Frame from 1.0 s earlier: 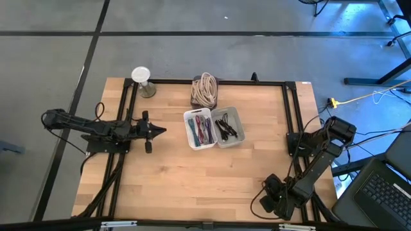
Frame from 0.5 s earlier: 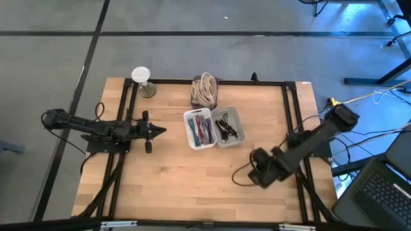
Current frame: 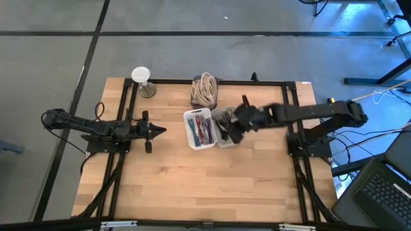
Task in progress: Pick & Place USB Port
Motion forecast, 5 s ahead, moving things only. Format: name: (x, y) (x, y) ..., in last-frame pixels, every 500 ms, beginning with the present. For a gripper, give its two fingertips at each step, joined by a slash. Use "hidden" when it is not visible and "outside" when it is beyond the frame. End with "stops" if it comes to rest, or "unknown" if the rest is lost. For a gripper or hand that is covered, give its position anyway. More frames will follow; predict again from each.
robot's right gripper: (230, 127)/(231, 126) (222, 118)/(223, 117) (223, 125)/(224, 124) (223, 126)/(227, 123) (220, 124)/(225, 118) (230, 126)/(232, 123) (239, 122)/(239, 121) (251, 124)/(251, 124) (256, 129)/(256, 129) stops

